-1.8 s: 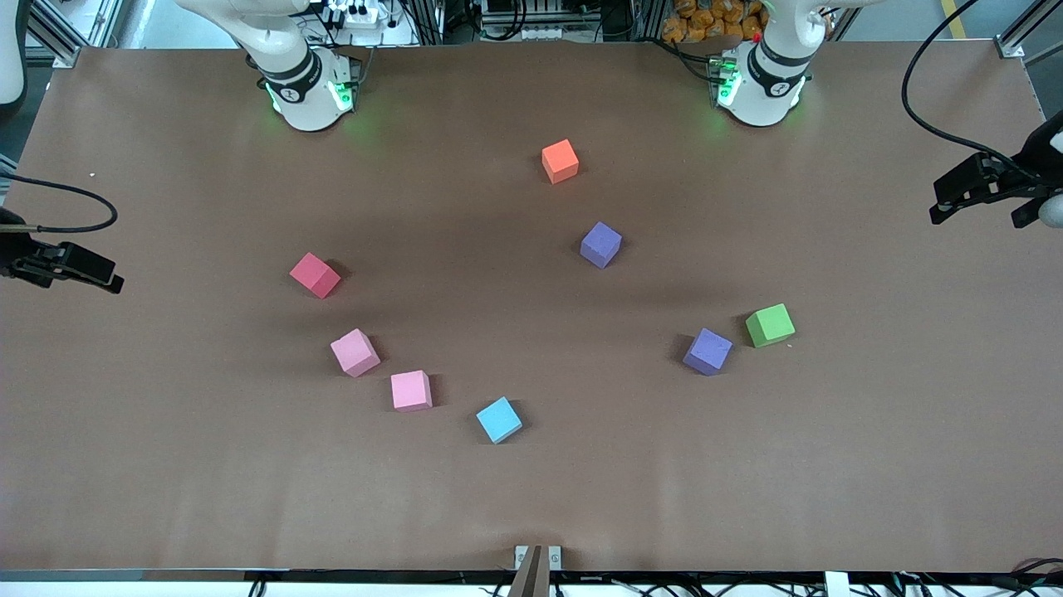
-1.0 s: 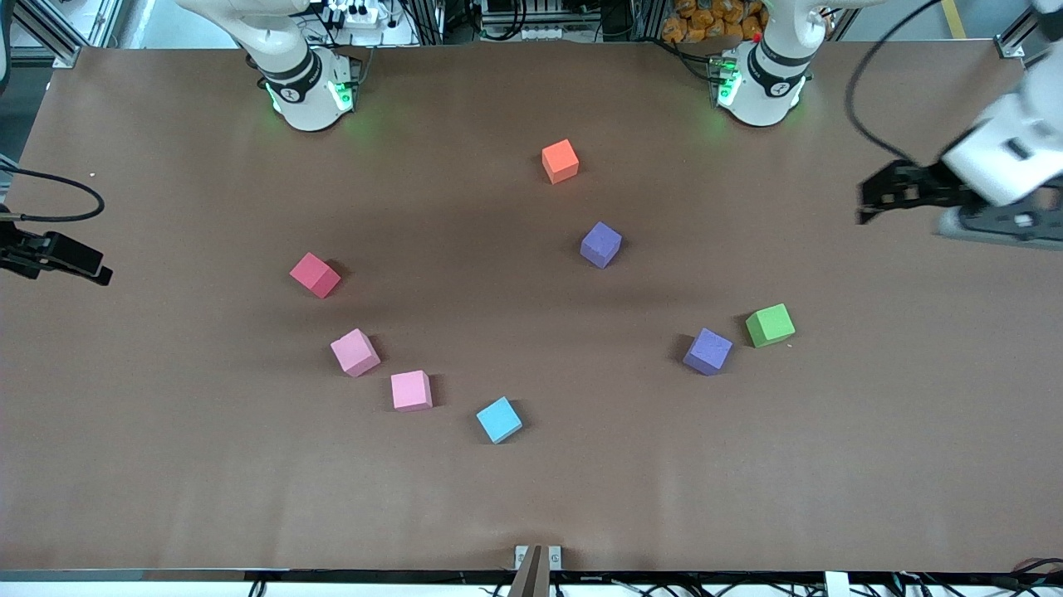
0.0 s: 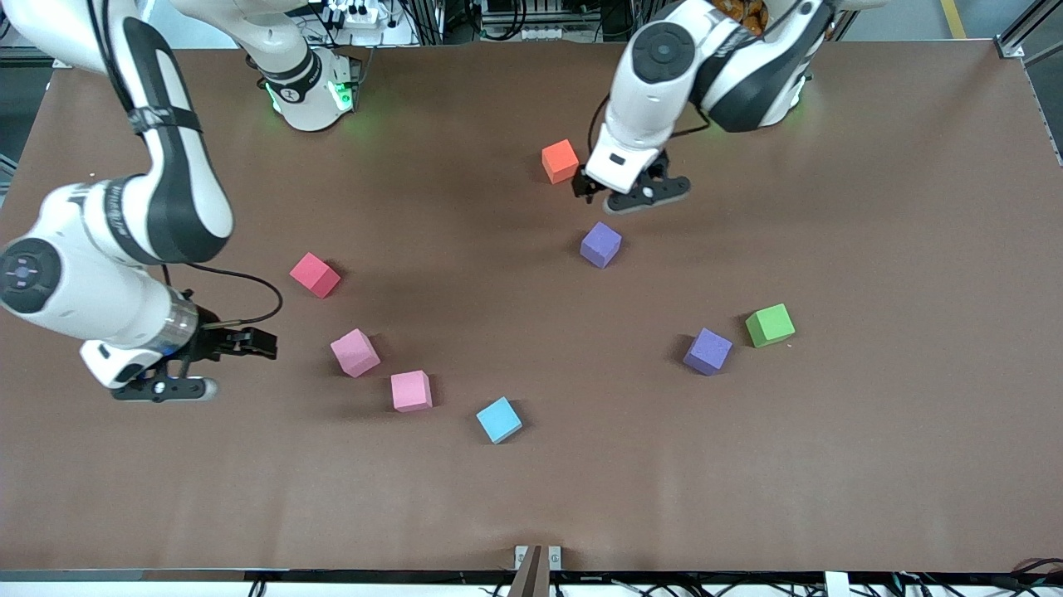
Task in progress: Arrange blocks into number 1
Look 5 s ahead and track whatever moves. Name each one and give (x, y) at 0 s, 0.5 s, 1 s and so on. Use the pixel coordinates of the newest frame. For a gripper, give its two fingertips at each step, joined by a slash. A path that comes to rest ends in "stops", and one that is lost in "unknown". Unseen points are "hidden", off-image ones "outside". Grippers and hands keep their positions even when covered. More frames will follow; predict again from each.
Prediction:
orange block: (560, 161) (560, 161) (560, 161) (560, 161) (560, 161) (552, 160) (540, 155) (533, 145) hidden hidden (531, 138)
pink block: (354, 352) (354, 352) (354, 352) (354, 352) (355, 352) (357, 352) (349, 351) (331, 350) (331, 340) (338, 325) (398, 286)
robot's left gripper: (590, 200)/(638, 188) (548, 172)/(588, 155) (542, 163)/(581, 147) (538, 163)/(575, 148) (541, 171)/(574, 157) (542, 171)/(564, 164) (522, 147)/(545, 144) (519, 141)/(542, 139) (515, 141)/(546, 137) (507, 171)/(546, 160) (574, 251)/(610, 229)
robot's right gripper: (219, 356)/(271, 354) (277, 344)/(326, 337) (297, 346)/(343, 336) (326, 357)/(370, 344) (333, 360)/(376, 346) (336, 361)/(378, 346) (339, 362)/(365, 353) (313, 356)/(341, 350) (312, 338)/(340, 335) (320, 323)/(348, 322) (380, 283)/(408, 285)

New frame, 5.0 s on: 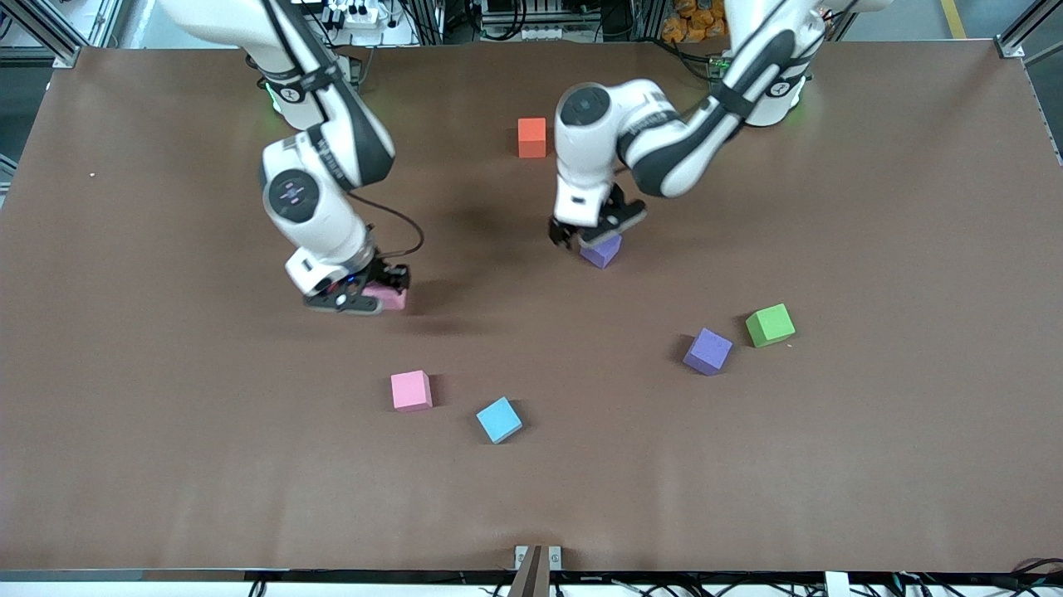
pink block: (389, 294) (483, 218) (521, 182) (527, 172) (532, 163) (534, 162) (535, 163) (535, 162) (535, 161) hidden hidden
purple block: (601, 244) (601, 244) (601, 248) (600, 251) (600, 253) (599, 256) (595, 256) (580, 248) (558, 228) (539, 206) (534, 200)
robot's left gripper: (567, 245)/(604, 223) (596, 272)/(625, 242) (587, 260)/(615, 229) (586, 257)/(612, 229) (587, 256)/(604, 238) (586, 259)/(603, 241) (584, 259)/(600, 243) (571, 249)/(589, 235) (543, 219)/(564, 209) (524, 199)/(546, 192) (521, 196)/(543, 191)
robot's right gripper: (372, 288)/(400, 290) (473, 213)/(500, 215) (510, 173)/(536, 173) (515, 171)/(539, 171) (520, 158)/(544, 157) (522, 158)/(549, 157) (517, 155)/(557, 154) (481, 150)/(523, 152) (403, 166)/(446, 179) (323, 200)/(368, 215) (262, 239)/(305, 254)

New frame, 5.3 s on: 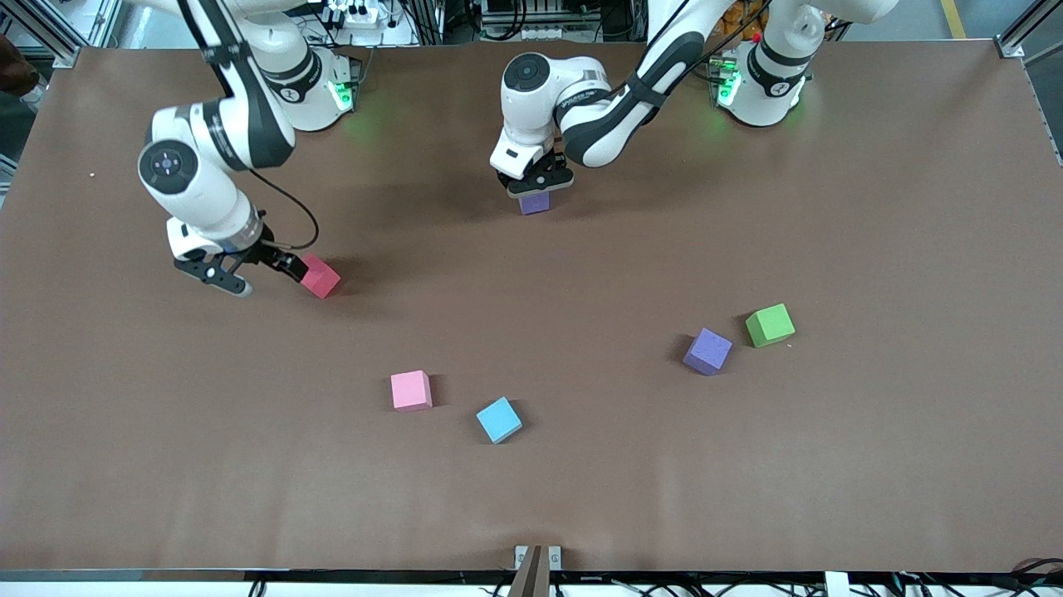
red block: (314, 275) (314, 275) (315, 275) (318, 276) (325, 281) (372, 280) (468, 258) (518, 237) (530, 227) (533, 217) (533, 217)
robot's left gripper: (520, 192)/(542, 187) (519, 189)/(541, 186) (520, 187)/(542, 186) (516, 183)/(544, 180) (519, 187)/(559, 179) (582, 242)/(625, 223) (700, 313)/(746, 292) (728, 344)/(770, 321) (711, 362)/(745, 335) (706, 373)/(734, 341) (699, 374)/(725, 341)
robot's right gripper: (259, 260)/(299, 277) (276, 273)/(310, 291) (286, 273)/(320, 289) (291, 273)/(324, 287) (297, 277)/(321, 287) (353, 283)/(378, 288) (451, 251)/(478, 252) (515, 235)/(540, 233) (518, 227)/(543, 225) (519, 220)/(546, 218) (501, 221)/(544, 221)

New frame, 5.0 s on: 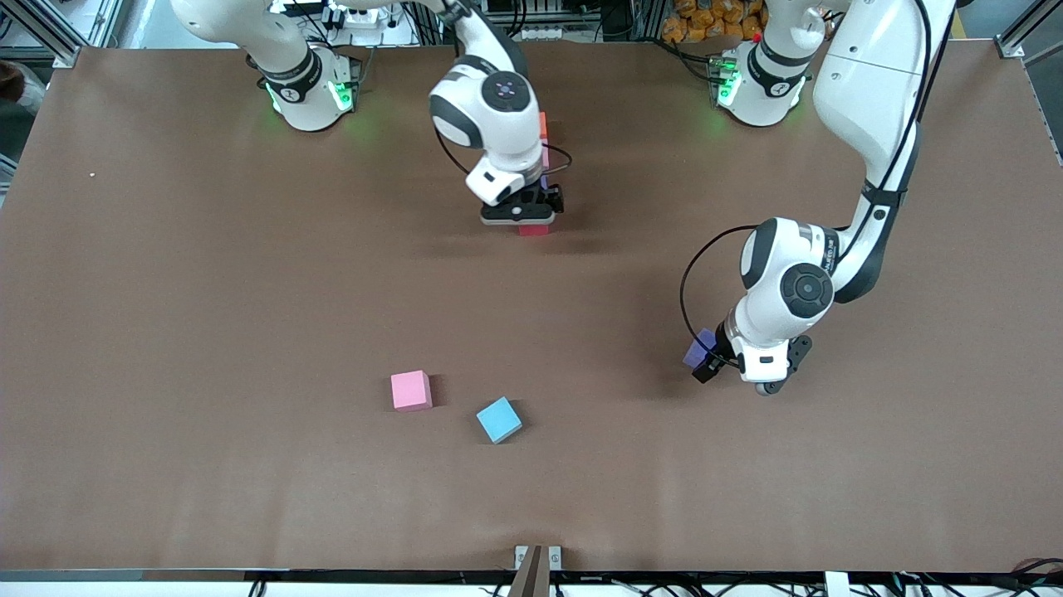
purple block: (708, 352) (699, 353) (651, 343) (580, 307) hidden hidden hidden hidden (531, 242) stops
robot's left gripper: (699, 374)/(725, 341) (692, 370)/(709, 350) (637, 352)/(658, 336) (565, 309)/(591, 302) (530, 277)/(557, 276) (517, 258)/(544, 259) (516, 246)/(542, 247) (513, 245)/(547, 245) (511, 249)/(559, 245) (634, 268)/(691, 252) (821, 283)/(884, 266)
robot's right gripper: (505, 221)/(547, 220) (409, 245)/(456, 250) (289, 290)/(336, 300) (175, 303)/(225, 316) (111, 294)/(167, 306) (92, 289)/(150, 300) (70, 278)/(130, 289) (50, 257)/(115, 268) (56, 244)/(122, 254) (63, 242)/(128, 252) (66, 244)/(131, 253)

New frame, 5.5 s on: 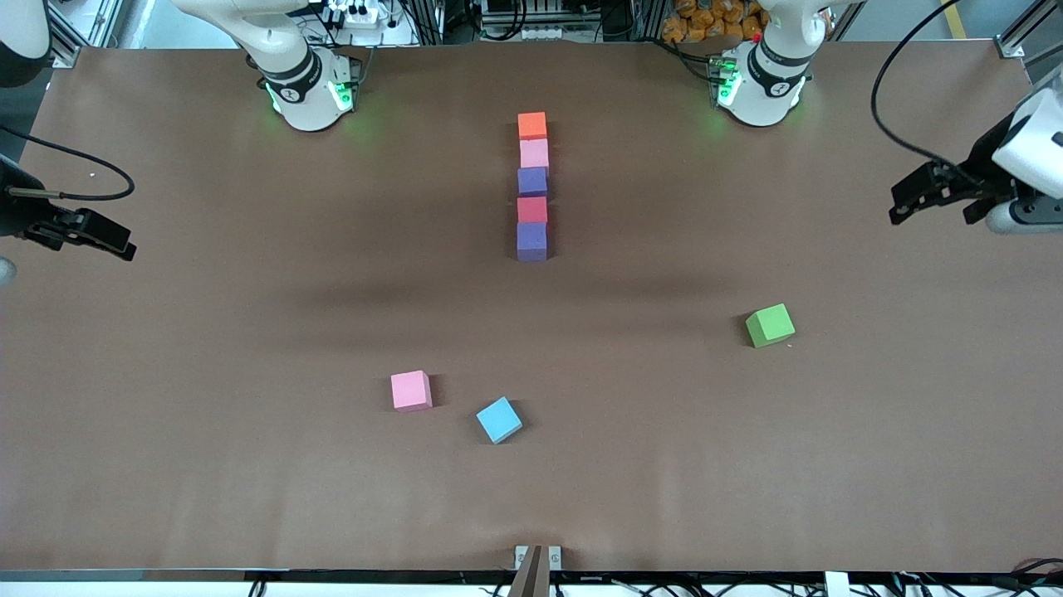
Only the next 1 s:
robot's left gripper: (894, 221)/(962, 219) (884, 206)/(954, 210) (869, 204)/(939, 207)

